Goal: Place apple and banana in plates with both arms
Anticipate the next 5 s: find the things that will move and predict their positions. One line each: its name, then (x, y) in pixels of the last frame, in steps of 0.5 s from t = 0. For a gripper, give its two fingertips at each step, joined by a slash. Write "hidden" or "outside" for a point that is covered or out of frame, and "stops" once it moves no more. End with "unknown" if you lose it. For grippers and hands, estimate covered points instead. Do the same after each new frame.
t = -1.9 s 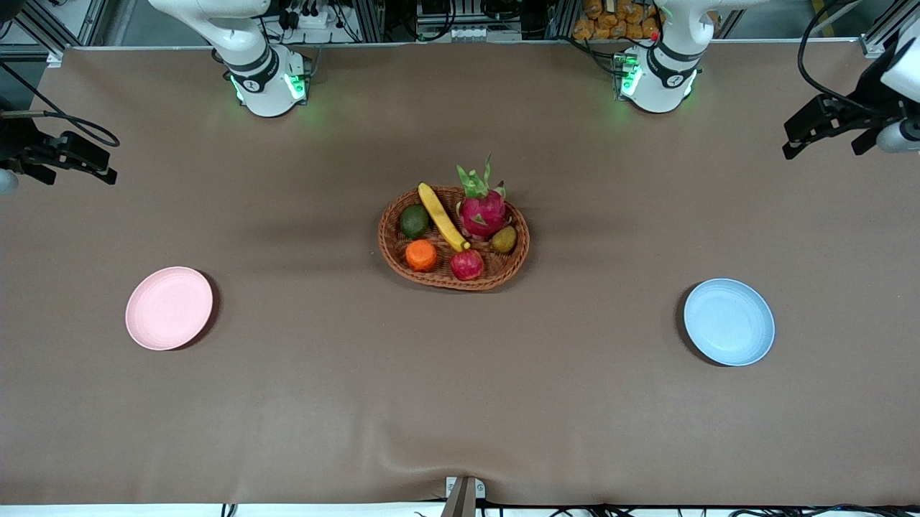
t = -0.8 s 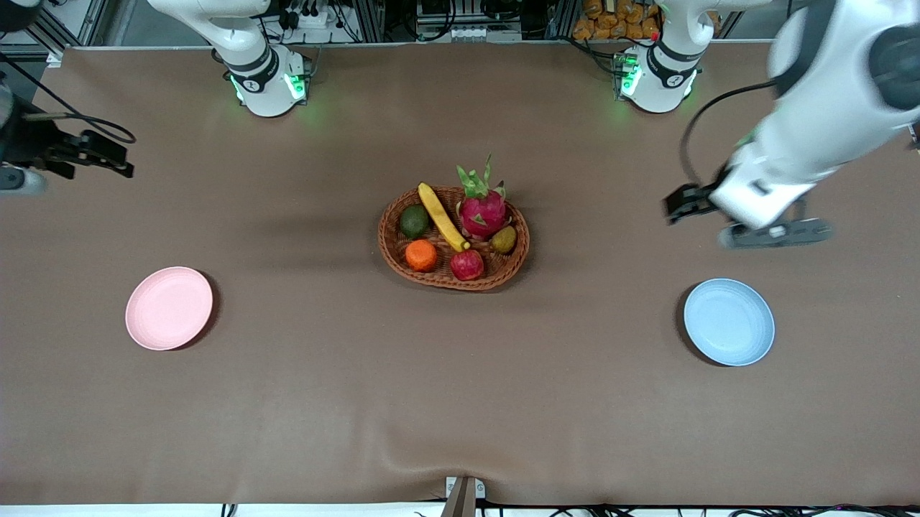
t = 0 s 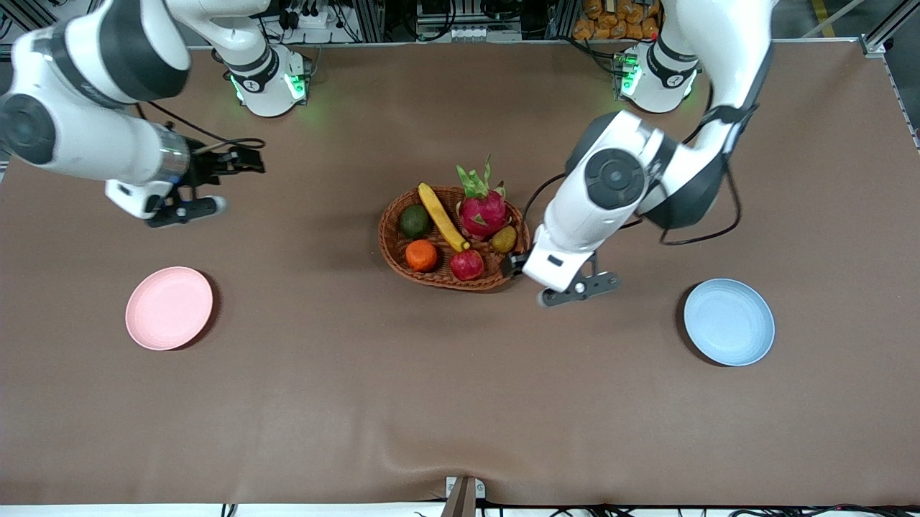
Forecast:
red apple: (467, 264) (467, 264) hidden hidden hidden hidden hidden (710, 303) (732, 316) (746, 331) (740, 344)
robot's left gripper: (514, 275)/(557, 264) (462, 285)/(502, 273) (451, 276)/(488, 266) (447, 270)/(483, 260) (442, 264)/(477, 256) (447, 266)/(476, 259) (475, 266)/(508, 255) (651, 298)/(686, 285) (749, 318)/(779, 315) (732, 326)/(759, 324) (755, 334)/(793, 332)
robot's right gripper: (220, 179)/(262, 168) (289, 173)/(326, 157) (326, 183)/(361, 165) (348, 174)/(381, 157) (345, 187)/(378, 171) (347, 188)/(381, 171) (351, 207)/(382, 183) (381, 197)/(413, 174) (396, 199)/(430, 183) (406, 193)/(434, 181) (413, 192)/(439, 183)

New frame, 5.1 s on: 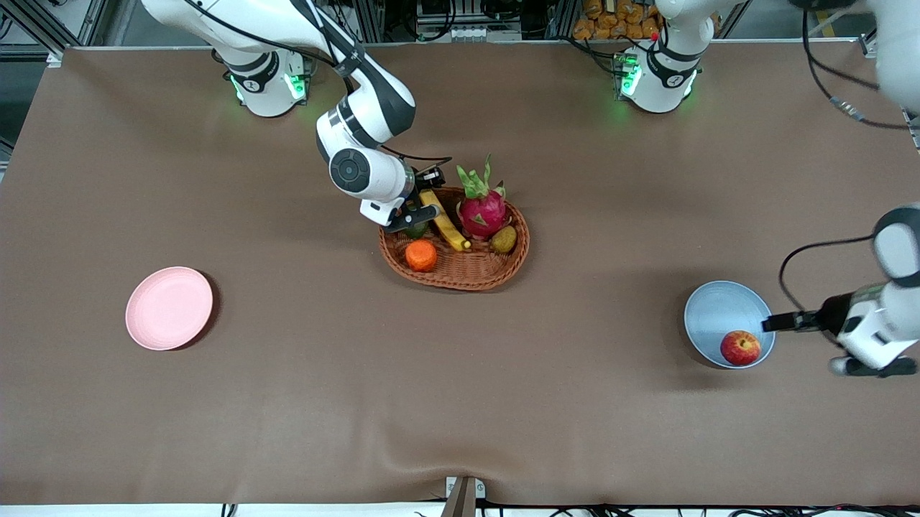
yellow banana: (441, 217) (443, 221) (419, 227) (322, 245) (222, 265) (125, 280) (132, 299) (138, 312) (142, 307) (149, 304) (159, 305)
robot's left gripper: (767, 328)/(807, 326) (818, 275)/(870, 275) (837, 227)/(894, 218) (823, 222)/(880, 209) (823, 222)/(881, 209) (795, 219)/(855, 210) (805, 213)/(866, 204) (813, 185)/(877, 174) (806, 162)/(870, 150) (800, 183)/(862, 172) (791, 199)/(853, 189)
robot's right gripper: (414, 193)/(438, 184) (421, 192)/(434, 188) (397, 191)/(411, 188) (354, 209)/(368, 207) (243, 229)/(260, 229) (104, 236)/(123, 236) (103, 260)/(121, 258) (105, 274)/(123, 271) (107, 276)/(125, 273) (92, 278)/(137, 270) (77, 275)/(130, 268)

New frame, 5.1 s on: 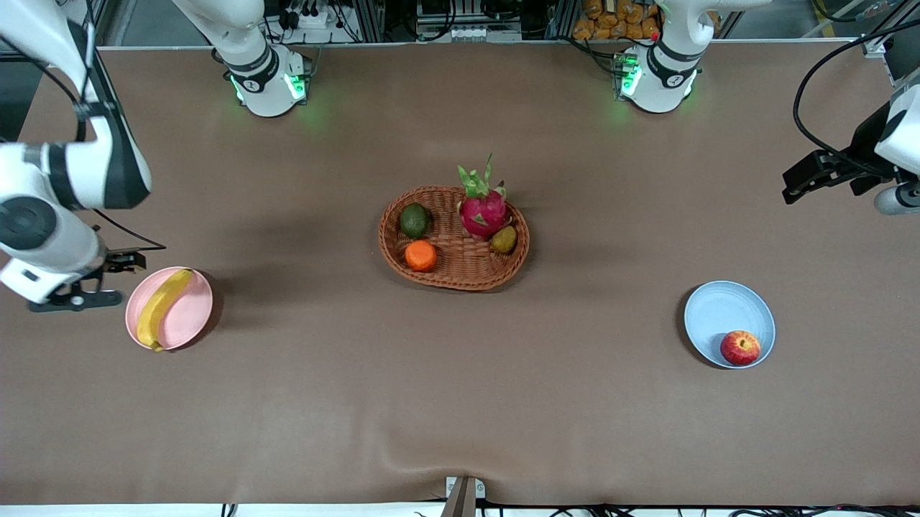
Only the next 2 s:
robot's right gripper: (74, 274)/(128, 270) (88, 251)/(142, 247) (96, 199)/(152, 194) (49, 180)/(112, 177) (39, 185)/(100, 184)

